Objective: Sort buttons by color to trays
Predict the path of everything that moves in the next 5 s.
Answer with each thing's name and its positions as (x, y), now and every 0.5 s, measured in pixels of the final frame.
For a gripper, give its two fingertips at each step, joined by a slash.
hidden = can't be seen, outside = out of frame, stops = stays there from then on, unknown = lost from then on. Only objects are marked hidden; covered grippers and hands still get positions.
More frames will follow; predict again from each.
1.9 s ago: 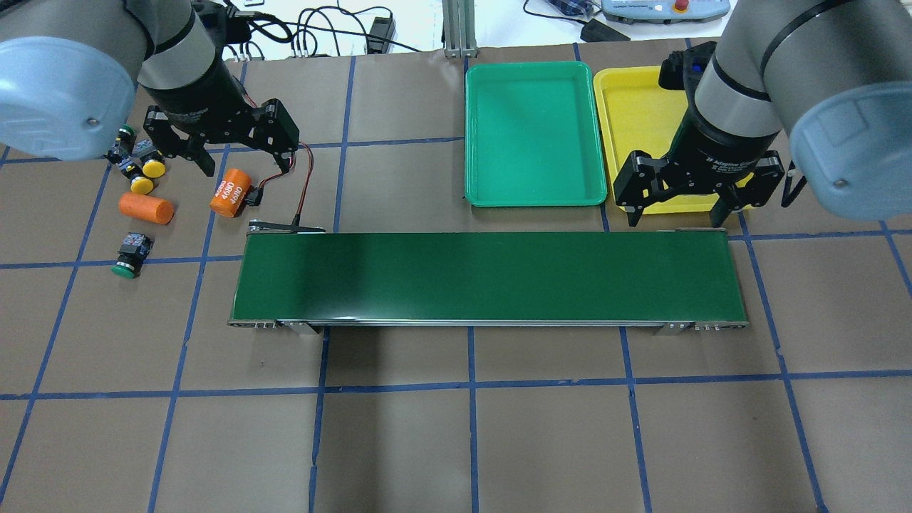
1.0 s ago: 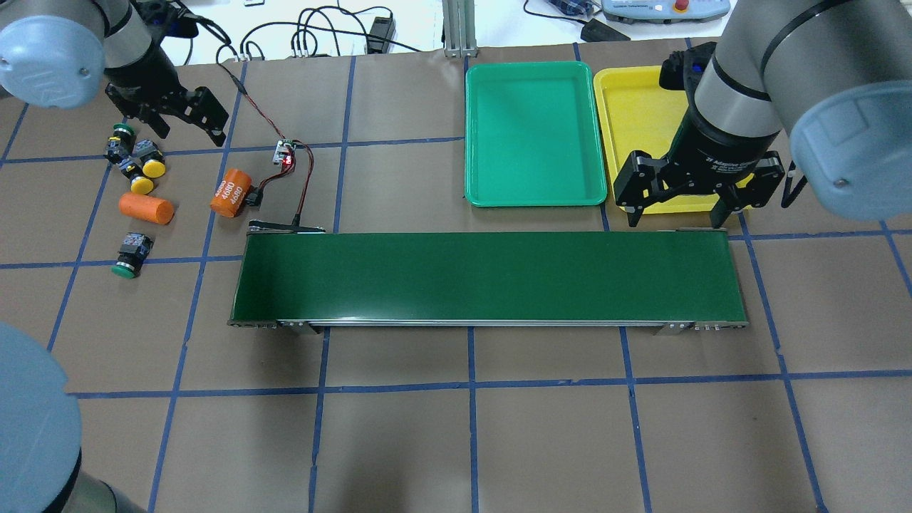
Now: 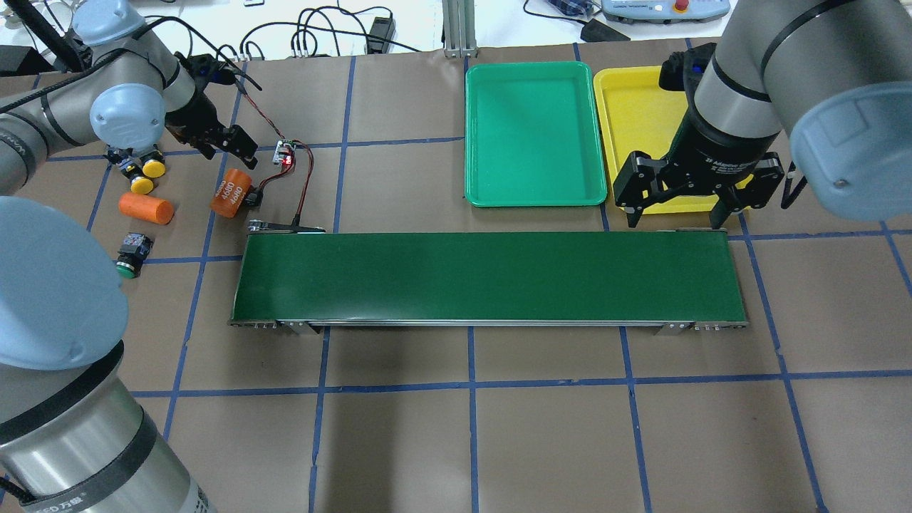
orange cylinder labeled 4680: (231, 192) (231, 192) (231, 192) (231, 192) (224, 192) (216, 192) (266, 251) (302, 282) (313, 275) (322, 271) (330, 267)
robot's left gripper: (213, 157)/(252, 166) (219, 162)/(257, 170) (221, 179)/(258, 185) (208, 189)/(245, 195) (212, 199)/(232, 202) (205, 196)/(221, 207) (253, 247)/(260, 267) (287, 279)/(293, 302) (283, 253)/(299, 296) (180, 199)/(203, 234) (134, 174)/(152, 204)
robot's right gripper: (634, 220)/(709, 222) (634, 221)/(708, 222) (633, 221)/(708, 223) (632, 231)/(706, 233) (631, 235)/(705, 236) (632, 236)/(706, 237) (632, 235)/(706, 236) (633, 233)/(707, 235) (632, 234)/(706, 236) (631, 232)/(705, 234) (634, 194)/(707, 196)

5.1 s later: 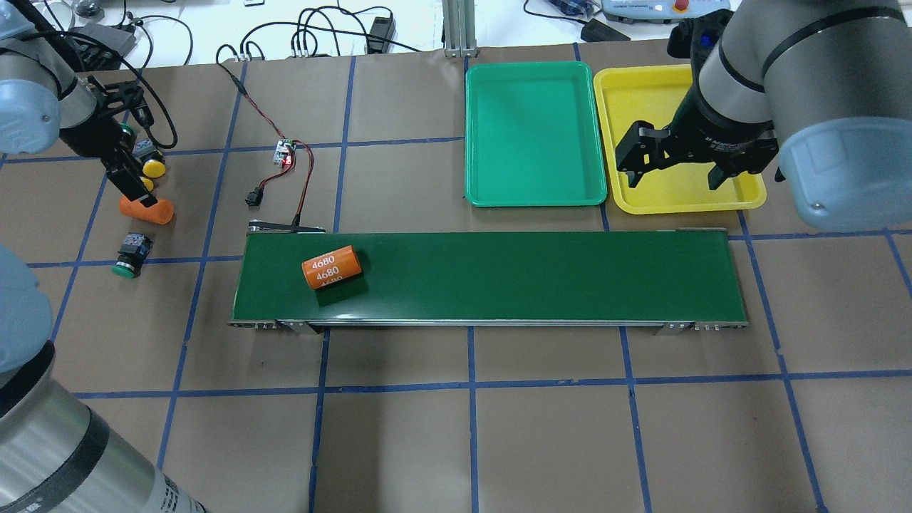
orange cylinder labeled 4680: (332, 266) (344, 273) (353, 271) (363, 272) (373, 271) (382, 271) (392, 271) (403, 271) (413, 271) (423, 271) (433, 271)
green push button: (131, 255) (131, 255) (131, 255) (131, 256) (159, 248) (253, 272) (301, 277) (314, 276) (324, 276) (333, 276) (343, 276)
robot's left gripper: (136, 173)/(150, 203) (110, 206)/(136, 225) (115, 236)/(151, 244) (130, 254)/(146, 257) (158, 243)/(176, 243) (252, 268)/(273, 266) (287, 275)/(318, 275) (213, 215)/(259, 217) (132, 175)/(157, 201) (137, 186)/(141, 221) (150, 197)/(152, 225)
robot's right gripper: (634, 181)/(707, 183) (634, 193)/(706, 197) (633, 215)/(705, 220) stops

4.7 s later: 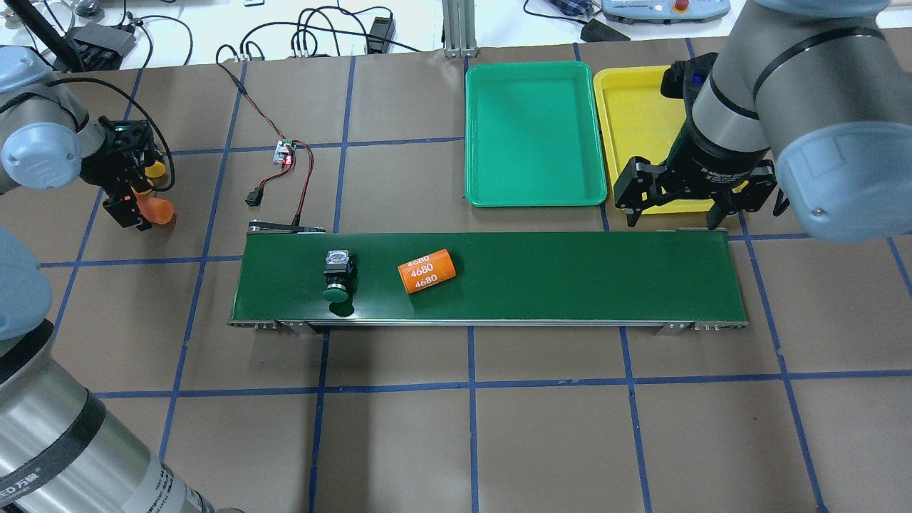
orange cylinder labeled 4680: (428, 271) (437, 271) (446, 271) (456, 271) (466, 271) (475, 271) (486, 271) (497, 271) (507, 271) (517, 271) (528, 271)
green push button: (338, 276) (347, 276) (356, 276) (366, 276) (376, 276) (386, 276) (395, 276) (406, 276) (416, 276) (426, 276) (436, 276)
plain orange cylinder: (147, 208) (146, 211) (177, 226) (218, 245) (263, 267) (276, 275) (284, 276) (295, 276) (306, 276) (315, 275) (325, 275)
robot's left gripper: (143, 192)/(146, 226) (153, 200)/(154, 223) (167, 209)/(167, 228) (233, 235)/(231, 258) (272, 258)/(272, 282) (239, 224)/(248, 267) (118, 166)/(148, 192) (97, 159)/(142, 162) (98, 180)/(142, 176) (107, 192)/(149, 187) (115, 192)/(141, 188)

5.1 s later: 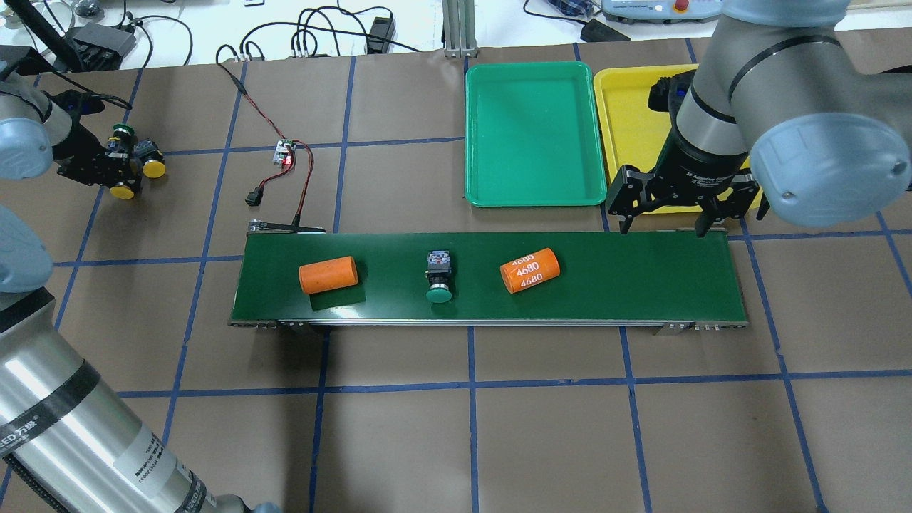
orange cylinder labeled 4680: (530, 271) (540, 271) (551, 271) (561, 271) (571, 270) (582, 269) (592, 269) (603, 269) (615, 269) (626, 269) (636, 269)
green push button: (439, 276) (449, 276) (459, 276) (470, 276) (480, 276) (490, 276) (501, 276) (511, 276) (522, 276) (533, 276) (543, 276)
plain orange cylinder: (328, 275) (338, 272) (347, 272) (357, 272) (367, 272) (378, 272) (388, 272) (398, 272) (409, 272) (419, 272) (429, 272)
yellow push button: (123, 178) (132, 199) (200, 242) (287, 270) (305, 277) (319, 282) (330, 282) (339, 282) (350, 282) (360, 282) (371, 282)
yellow push button: (150, 158) (150, 158) (150, 158) hidden hidden (150, 158) (150, 158) (150, 158) (154, 161) (179, 185) (229, 230)
robot's left gripper: (119, 190)/(138, 187) (129, 208)/(145, 205) (201, 257)/(218, 253) (280, 281)/(300, 280) (243, 260)/(295, 254) (154, 161)/(203, 156) (122, 152)/(166, 145) (129, 164)/(171, 156) (142, 170)/(170, 163) (179, 189)/(194, 186) (239, 250)/(256, 247)
robot's right gripper: (626, 227)/(695, 231) (626, 228)/(695, 231) (627, 227)/(696, 229) (624, 226)/(692, 229) (626, 226)/(694, 229) (626, 220)/(694, 224) (626, 219)/(694, 223) (626, 220)/(695, 224) (625, 219)/(694, 226) (621, 222)/(688, 229) (606, 210)/(670, 217)

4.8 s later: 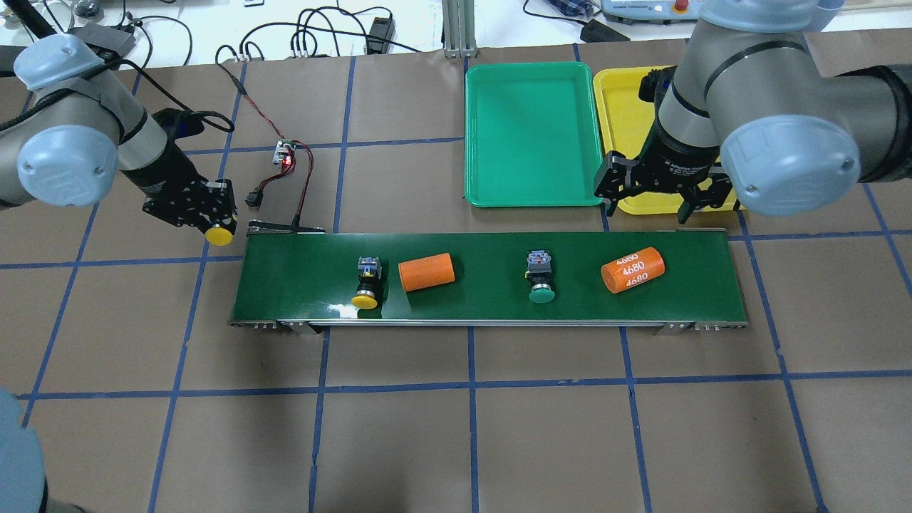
orange cylinder labeled 4680: (633, 269) (644, 269) (655, 269) (666, 269) (678, 268) (690, 268) (702, 269) (714, 269) (726, 269) hidden hidden
green push button: (540, 276) (551, 276) (562, 276) (571, 274) (580, 271) (589, 267) (595, 203) (584, 154) (575, 152) (573, 165) (571, 174)
plain orange cylinder: (426, 272) (437, 272) (448, 271) (459, 271) (470, 271) (480, 271) (492, 271) (503, 271) (514, 271) (525, 271) (536, 271)
yellow push button: (368, 282) (378, 282) (388, 282) (399, 282) (410, 282) (420, 282) (432, 282) (444, 282) (454, 282) (465, 282) (475, 282)
yellow push button: (217, 222) (257, 248) (298, 274) (315, 279) (326, 279) (336, 279) (347, 279) (358, 279) (369, 279) (379, 279) (389, 279)
green push button: hidden hidden hidden hidden hidden (120, 144) (124, 142) (167, 148) (229, 200) (267, 238) (297, 265)
robot's left gripper: (216, 233)/(234, 230) (281, 278)/(299, 275) (274, 275)/(304, 272) (126, 206)/(180, 198) (85, 152)/(132, 145) (80, 157)/(123, 150) (110, 161)/(126, 158) (161, 160)/(178, 156) (224, 220)/(243, 216) (269, 274)/(288, 271) (279, 278)/(308, 276)
robot's right gripper: (612, 211)/(677, 218) (584, 221)/(646, 225) (560, 238)/(619, 240) (555, 254)/(612, 257) (562, 266)/(605, 267) (576, 260)/(600, 261) (585, 201)/(611, 201) (571, 142)/(595, 142) (563, 146)/(584, 146) (564, 156)/(585, 156) (557, 145)/(603, 146)

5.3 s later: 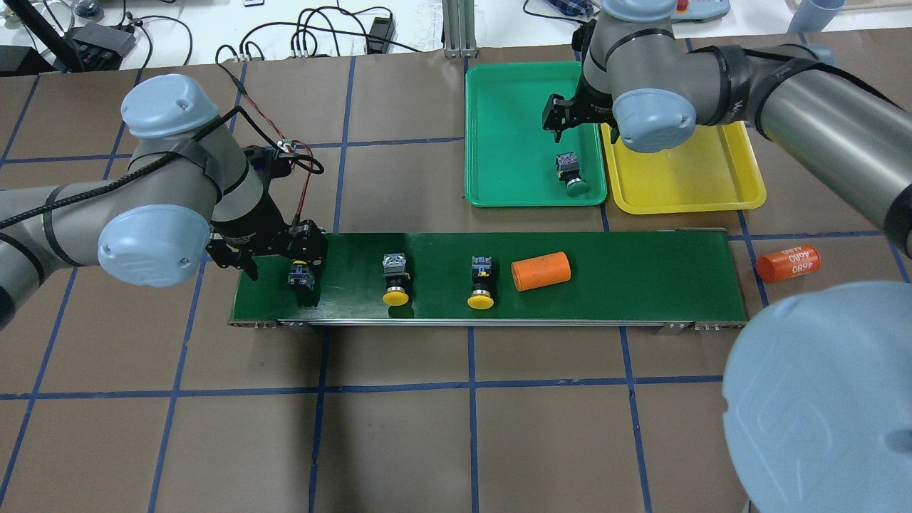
plain orange cylinder: (542, 271) (552, 271) (563, 271) (574, 271) (586, 271) (596, 271) (608, 271) (618, 271) (628, 271) (640, 271) (647, 271)
yellow push button: (482, 282) (492, 282) (503, 282) (514, 282) (526, 282) (536, 282) (548, 282) (559, 282) (568, 281) (576, 268) (591, 218)
yellow push button: (395, 279) (406, 279) (417, 279) (427, 279) (439, 279) (449, 279) (461, 279) (471, 279) (481, 279) (492, 279) (499, 279)
green push button: (302, 268) (314, 268) (324, 267) (335, 266) (346, 266) (355, 266) (367, 265) (377, 265) (387, 265) (397, 265) (403, 265)
robot's left gripper: (262, 275)/(313, 271) (229, 231)/(292, 224) (200, 202)/(268, 194) (185, 189)/(256, 182) (202, 210)/(273, 200) (196, 213)/(266, 201) (182, 204)/(254, 193) (185, 199)/(257, 188) (190, 193)/(262, 180) stops
robot's right gripper: (561, 138)/(612, 139) (580, 139)/(642, 140) (586, 145)/(652, 147) (584, 159)/(649, 161) (581, 171)/(645, 172) (562, 202)/(622, 204) (541, 223)/(594, 226) (543, 245)/(589, 248) (550, 254)/(586, 256) (564, 246)/(583, 247) (602, 163)/(622, 165)

